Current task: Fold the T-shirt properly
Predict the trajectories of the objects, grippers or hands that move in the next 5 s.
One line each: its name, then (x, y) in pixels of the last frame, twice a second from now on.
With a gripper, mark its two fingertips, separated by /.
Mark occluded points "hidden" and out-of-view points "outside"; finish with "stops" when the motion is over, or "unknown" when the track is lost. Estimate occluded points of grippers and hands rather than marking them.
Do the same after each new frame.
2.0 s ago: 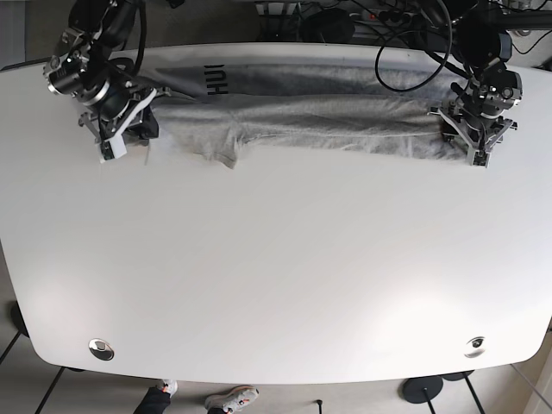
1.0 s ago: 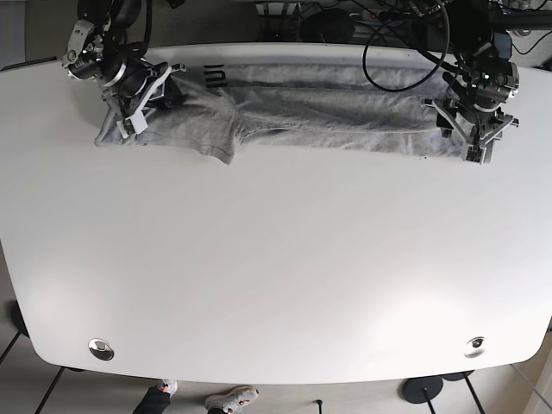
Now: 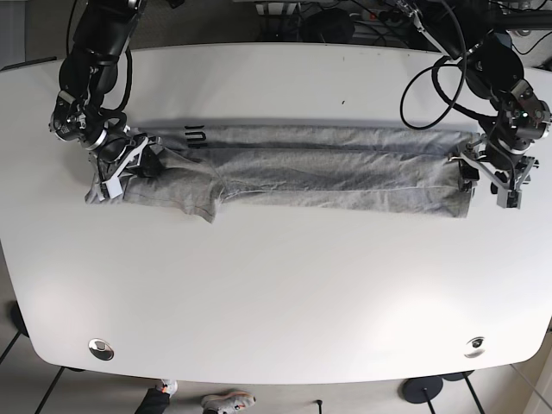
grey printed T-shirt: (281, 169) (267, 169) (253, 170) (241, 170) (238, 171) (237, 171) (237, 171) (234, 171) (231, 172) (270, 177) (300, 179)
robot's left gripper: (491, 199)/(465, 197) (486, 176)/(463, 182) (445, 203)/(443, 203) (306, 194)/(303, 192) (265, 201)/(244, 184) (357, 227)/(351, 225) (367, 197)/(366, 197) (367, 197)/(367, 197) (361, 195)/(361, 195) (357, 196)/(356, 196) (357, 196)/(356, 196)
robot's right gripper: (154, 172)/(148, 173) (154, 170)/(148, 171) (153, 170)/(147, 170) (157, 170)/(151, 171) (158, 170)/(152, 171) (155, 183)/(145, 185) (88, 166)/(65, 152) (140, 178)/(118, 169) (114, 189)/(109, 189) (250, 189)/(246, 191) (314, 195)/(310, 197)

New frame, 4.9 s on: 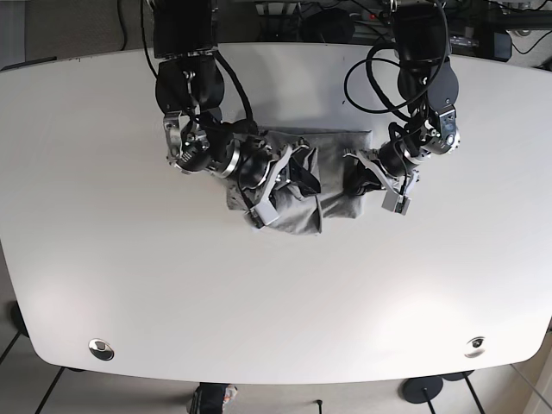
grey printed T-shirt: (299, 179) (302, 179) (305, 176) (305, 176) (305, 176) (308, 204) (313, 211) (313, 211) hidden hidden (539, 161)
robot's left gripper: (357, 196)/(356, 196) (390, 208)/(389, 208) (504, 174)/(504, 174) (371, 171)/(370, 171) (354, 141)/(354, 141) (370, 230)/(370, 230) (370, 281)/(370, 281) (316, 253)/(291, 246) (461, 218)/(442, 212) (544, 180)/(527, 173) (453, 238)/(431, 229)
robot's right gripper: (313, 194)/(309, 196) (337, 181)/(300, 205) (408, 166)/(372, 201) (282, 213)/(266, 220) (236, 227)/(229, 231) (245, 177)/(239, 182) (270, 177)/(263, 182) (219, 191)/(211, 193) (208, 200)/(200, 202) (213, 194)/(204, 197) (205, 190)/(196, 193)

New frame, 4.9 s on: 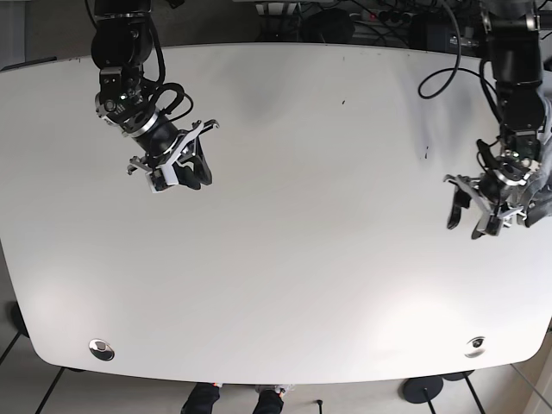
robot's left gripper: (478, 234)/(456, 224) (387, 193)/(361, 185) (392, 94)/(364, 90) outside outside outside (375, 3)/(355, 3) (376, 3)/(356, 3) (377, 7)/(357, 7) outside outside
robot's right gripper: (206, 184)/(198, 188) (170, 179)/(161, 182) (157, 112)/(149, 114) (150, 19)/(142, 20) outside (191, 7)/(184, 7) (197, 13)/(190, 14) (197, 11)/(190, 11) (201, 3)/(194, 3) outside outside

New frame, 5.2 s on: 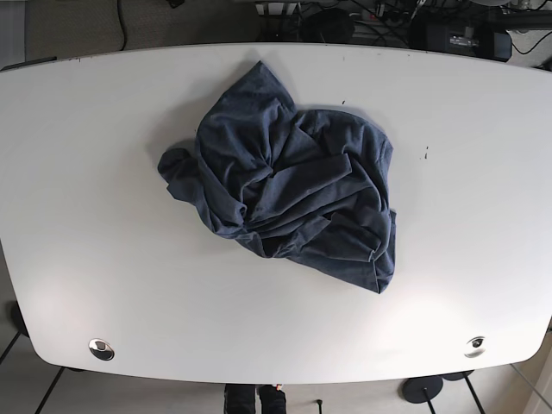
navy blue printed T-shirt: (289, 181) (289, 181) (289, 181) (289, 181) (289, 181) (289, 182) (288, 183) (288, 184) (275, 193) (244, 215) (230, 229)
robot's left gripper: (411, 10)/(383, 8) (425, 74)/(385, 73) (437, 102)/(396, 102) (521, 77)/(491, 93) (518, 71)/(488, 87) (516, 65)/(486, 81) (515, 65)/(486, 81) (515, 63)/(486, 79) (444, 88)/(409, 91) (324, 113)/(286, 98) (288, 116)/(258, 96)
robot's right gripper: outside (138, 116)/(128, 118) (204, 229)/(194, 234) (327, 153)/(311, 189) (346, 98)/(345, 143) (353, 124)/(342, 165) (342, 134)/(332, 163) (339, 132)/(339, 134) (284, 296)/(282, 298) (209, 385)/(207, 387) (205, 371)/(202, 373)

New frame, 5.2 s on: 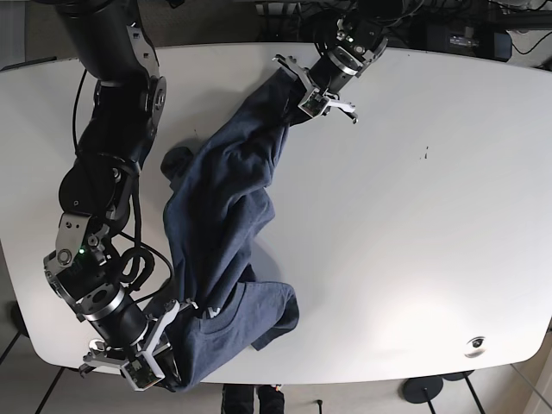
navy blue printed T-shirt: (229, 233) (243, 259) (323, 375) (333, 310) (343, 245) (322, 222) (301, 199) (283, 178) (278, 167) stops
robot's left gripper: (293, 111)/(292, 111) (377, 208)/(375, 207) (514, 384)/(513, 384) (472, 197)/(471, 197) (481, 157)/(480, 157) (481, 153)/(479, 152) (481, 153)/(480, 153) (455, 120)/(454, 119) (470, 136)/(450, 128) (499, 193)/(479, 189) (502, 209)/(483, 208)
robot's right gripper: (177, 384)/(174, 386) outside outside (107, 214)/(105, 214) (182, 210)/(148, 213) (208, 242)/(181, 234) (197, 217)/(196, 217) (138, 104)/(136, 104) (140, 135)/(96, 136) (138, 235)/(100, 235) (134, 255)/(102, 248)

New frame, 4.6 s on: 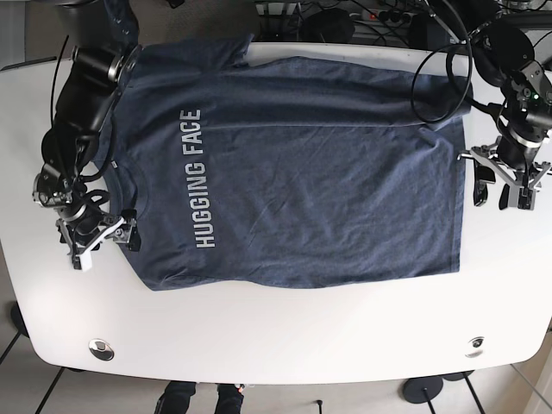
navy blue printed T-shirt: (278, 167) (278, 167) (280, 167) (281, 167) (290, 158) (292, 245) (293, 344) (335, 315) (384, 265) (404, 234) (412, 225)
robot's left gripper: (505, 211)/(483, 208) (503, 208)/(484, 207) (510, 216)/(479, 225) (456, 227)/(426, 231) (427, 229)/(426, 228) (446, 299)/(444, 299) outside (452, 246)/(450, 246) (461, 146)/(459, 146) (496, 117)/(495, 117) (503, 103)/(501, 102)
robot's right gripper: (134, 249)/(98, 247) (136, 252)/(104, 246) (159, 248)/(143, 246) (153, 244)/(151, 244) (163, 230)/(161, 230) (137, 292)/(134, 292) outside (132, 230)/(130, 231) (170, 249)/(156, 253) (239, 242)/(207, 253) (256, 247)/(235, 253)

